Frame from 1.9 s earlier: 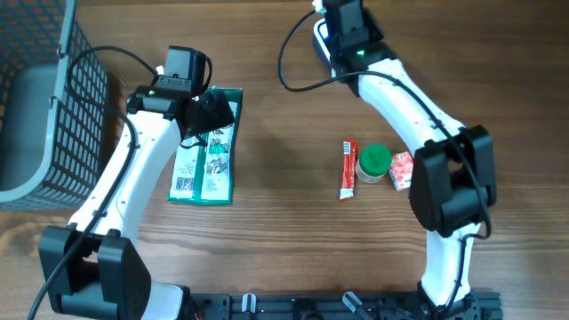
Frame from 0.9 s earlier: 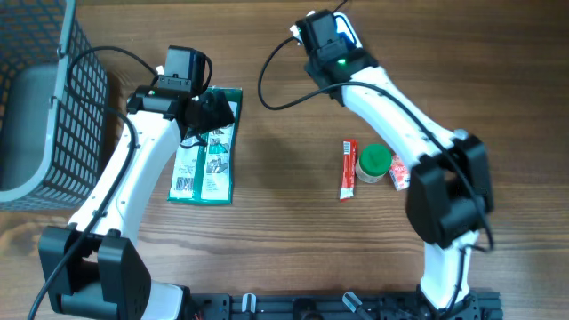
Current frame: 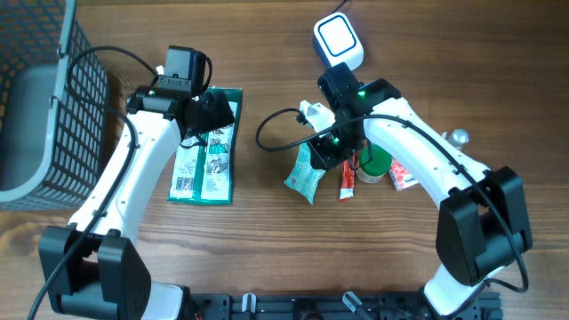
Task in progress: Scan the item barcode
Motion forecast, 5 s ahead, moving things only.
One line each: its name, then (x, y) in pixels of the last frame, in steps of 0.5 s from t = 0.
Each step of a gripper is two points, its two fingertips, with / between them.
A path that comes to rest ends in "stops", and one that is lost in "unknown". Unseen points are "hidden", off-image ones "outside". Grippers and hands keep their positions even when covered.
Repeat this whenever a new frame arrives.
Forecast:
small light teal packet: (307, 173) (311, 177) (311, 177) (323, 187) (328, 191) (328, 191) (325, 191) (322, 190) (328, 188) stops
robot's right gripper: (313, 165)/(318, 162) (281, 137)/(319, 135) (284, 155)/(284, 155) (310, 190)/(316, 189) (292, 187)/(296, 187) (310, 202)/(314, 201) (320, 195)/(324, 194) (306, 190)/(310, 190) (322, 199)/(331, 197) (292, 178)/(323, 173) (266, 164)/(306, 165)

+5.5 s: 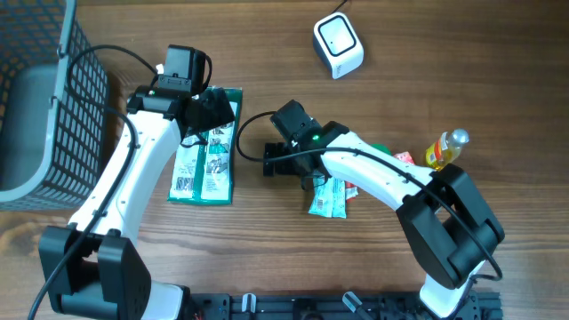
large green and white package: (206, 146) (206, 146) (212, 147) (238, 151) (254, 154) (256, 152) (257, 153) (253, 155) stops
robot's left gripper: (181, 126)/(222, 110) (149, 119)/(171, 109) (182, 141)/(182, 141) (219, 155)/(219, 154) (226, 139)/(226, 139) (233, 141)/(233, 141) (235, 141)/(235, 141) (236, 142)/(236, 141) (236, 142)/(236, 142) (236, 141)/(236, 141) (215, 129)/(216, 128)
robot's right gripper: (268, 166)/(306, 167) (268, 166)/(306, 167) (267, 165)/(306, 167) (266, 166)/(304, 167) (266, 163)/(299, 160) (267, 159)/(298, 158) (257, 163)/(283, 165) (250, 166)/(266, 167) (252, 164)/(260, 165) (249, 166)/(256, 166) (253, 168)/(253, 168)

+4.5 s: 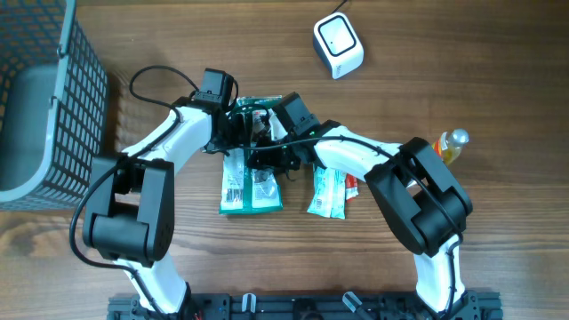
large green and white package: (252, 155) (252, 155) (252, 155) (252, 156) (264, 164) (286, 80) (320, 37) (337, 12) (330, 17) (326, 24) (328, 36)
robot's left gripper: (236, 141)/(236, 141) (215, 129)/(216, 128) (162, 139)/(200, 123) stops
robot's right gripper: (249, 166)/(256, 166) (253, 168)/(253, 168) (253, 168)/(254, 168) (253, 168)/(253, 168) (266, 174)/(267, 174) (302, 93)/(303, 93) (323, 10)/(323, 10) (332, 6)/(332, 6) (334, 20)/(334, 19) (316, 25)/(316, 25) (319, 39)/(320, 39)

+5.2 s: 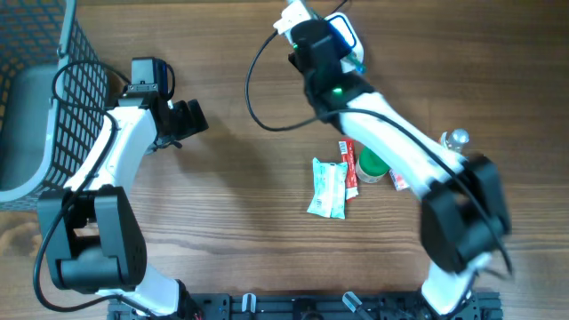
large green and white package: (329, 40) (309, 113) (290, 151) (283, 160) stops
robot's right gripper: (317, 29)/(317, 29) (292, 133)/(293, 133) (275, 144)/(314, 145) (276, 125)/(315, 125) (277, 125)/(316, 124) (277, 125)/(316, 124) (279, 112)/(320, 110) (356, 70)/(408, 75) (527, 154)/(540, 160) (528, 150)/(528, 150) (489, 155)/(489, 155)

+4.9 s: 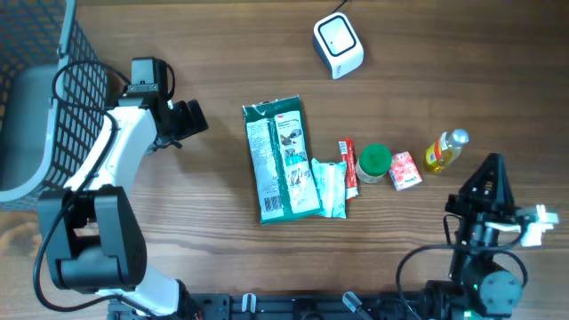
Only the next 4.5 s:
robot's left gripper: (162, 139)/(200, 123) (162, 139)/(200, 123) (162, 139)/(200, 123) (76, 133)/(134, 116) (103, 186)/(155, 179) (135, 160)/(180, 157) (150, 173)/(191, 166) stops
robot's right gripper: (495, 154)/(495, 154) (442, 156)/(477, 170) stops

